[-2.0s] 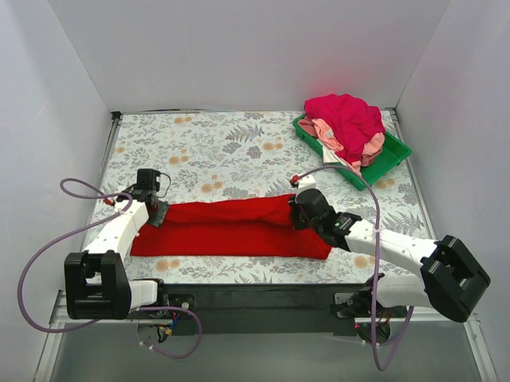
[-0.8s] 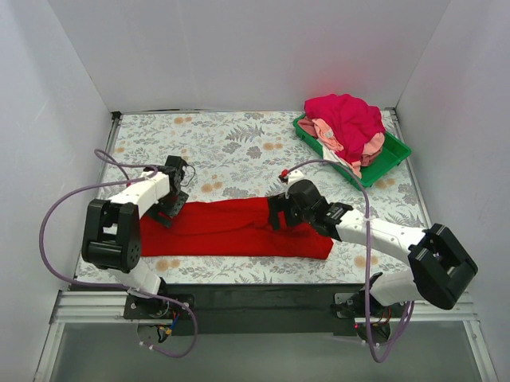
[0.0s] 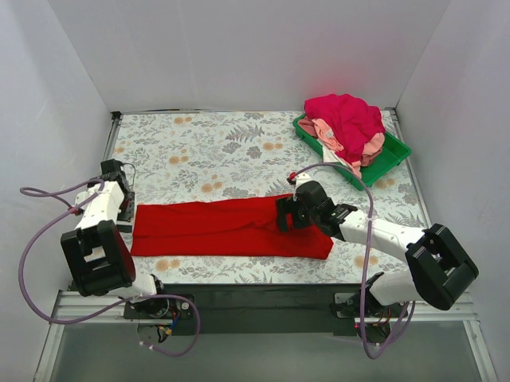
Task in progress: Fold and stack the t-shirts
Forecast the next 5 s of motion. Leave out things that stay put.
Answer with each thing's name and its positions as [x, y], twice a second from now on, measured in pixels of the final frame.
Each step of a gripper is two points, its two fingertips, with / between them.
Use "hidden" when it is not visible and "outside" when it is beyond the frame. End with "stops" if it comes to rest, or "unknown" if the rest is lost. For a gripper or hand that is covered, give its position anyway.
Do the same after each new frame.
red t-shirt: [231, 229] [231, 229] [232, 230] [232, 231] [234, 222] [236, 203] [251, 206] stops
robot's left gripper: [127, 232]/[128, 210] [159, 210]/[166, 190] [160, 225]/[169, 206] [160, 227]/[169, 207] [165, 229]/[175, 209] [191, 232]/[203, 214] [242, 253]/[261, 242] [246, 253]/[269, 244] [194, 274]/[215, 268] [211, 277]/[212, 276] [213, 278]/[214, 278]
robot's right gripper: [277, 222]/[300, 215] [260, 216]/[281, 206] [259, 260]/[277, 245] [269, 250]/[291, 241] [275, 217]/[297, 217] [254, 158]/[273, 158] [244, 145]/[260, 145] [245, 139]/[263, 137] [267, 190]/[289, 184] [266, 225]/[288, 213] [261, 295]/[271, 273]

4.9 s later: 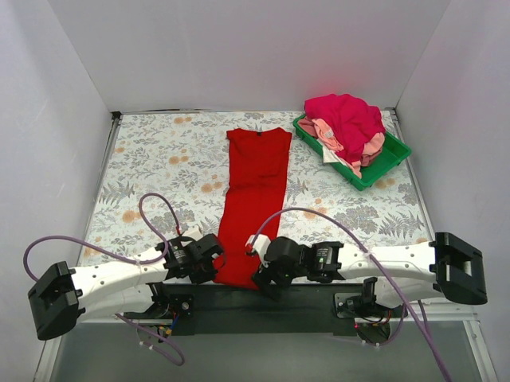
red t-shirt: [253, 208] [253, 208] [253, 208] [255, 213] [257, 203] [257, 194] [257, 186] stops
robot's left gripper: [213, 278]/[214, 277] [213, 279]/[215, 278] [213, 279]/[215, 279] [214, 284]/[215, 284] [225, 259]/[226, 258] [235, 205]/[237, 204] [232, 186]/[233, 185] [231, 183]/[233, 182] [228, 182]/[241, 174] [216, 203]/[237, 189] [206, 235]/[228, 220]
robot's right gripper: [262, 292]/[272, 270] [261, 290]/[269, 275] [266, 282]/[266, 282] [274, 290]/[274, 290] [275, 268]/[275, 268] [272, 221]/[272, 221] [273, 201]/[273, 201] [275, 194]/[275, 194] [269, 192]/[289, 185] [270, 196]/[291, 188] [272, 192]/[292, 181]

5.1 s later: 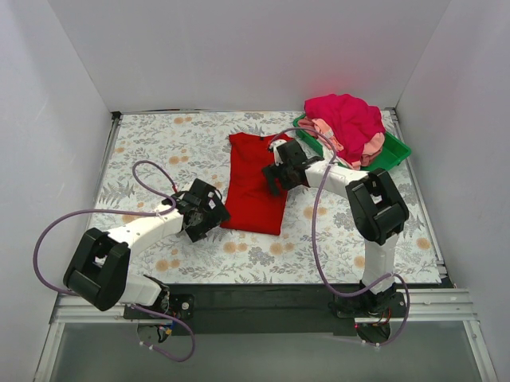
red t-shirt: [257, 184] [259, 180] [259, 180] [257, 189] [257, 203] [260, 215] [261, 204] [263, 196] [264, 193] stops
robot's left gripper: [206, 235]/[228, 219] [210, 233]/[228, 220] [231, 222]/[232, 222] [231, 225]/[232, 224] [223, 252]/[224, 251] [220, 256]/[222, 255] [228, 217]/[229, 216] [231, 180]/[232, 179] [233, 163]/[234, 162] [235, 160]/[236, 160] [222, 170]/[242, 157]
robot's right gripper: [274, 190]/[295, 180] [279, 186]/[301, 176] [281, 227]/[297, 222] [282, 228]/[286, 227] [280, 253]/[280, 253] [282, 266]/[282, 266] [285, 220]/[285, 220] [290, 195]/[290, 195] [292, 178]/[292, 178] [291, 173]/[291, 173] [279, 172]/[300, 173]

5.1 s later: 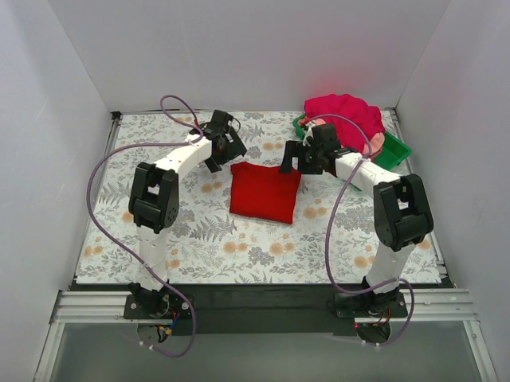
red t-shirt: [264, 192] [264, 192] [263, 192] [262, 192] [261, 193] [226, 193] [200, 196] [175, 186] [161, 177] [148, 174] [144, 174]
robot's left gripper: [222, 169]/[242, 156] [210, 175]/[232, 159] [217, 195]/[238, 182] [236, 196]/[243, 192] [235, 195]/[236, 195] [197, 197]/[199, 197] [172, 201]/[174, 201] [148, 181]/[149, 180] [128, 177]/[129, 176] [118, 178]/[120, 178] [100, 181]/[121, 173]
robot's right gripper: [280, 171]/[301, 171] [291, 177]/[313, 176] [298, 202]/[320, 201] [300, 209]/[322, 208] [302, 212]/[325, 210] [310, 213]/[334, 210] [311, 213]/[335, 211] [312, 216]/[336, 212] [314, 218]/[338, 215] stops

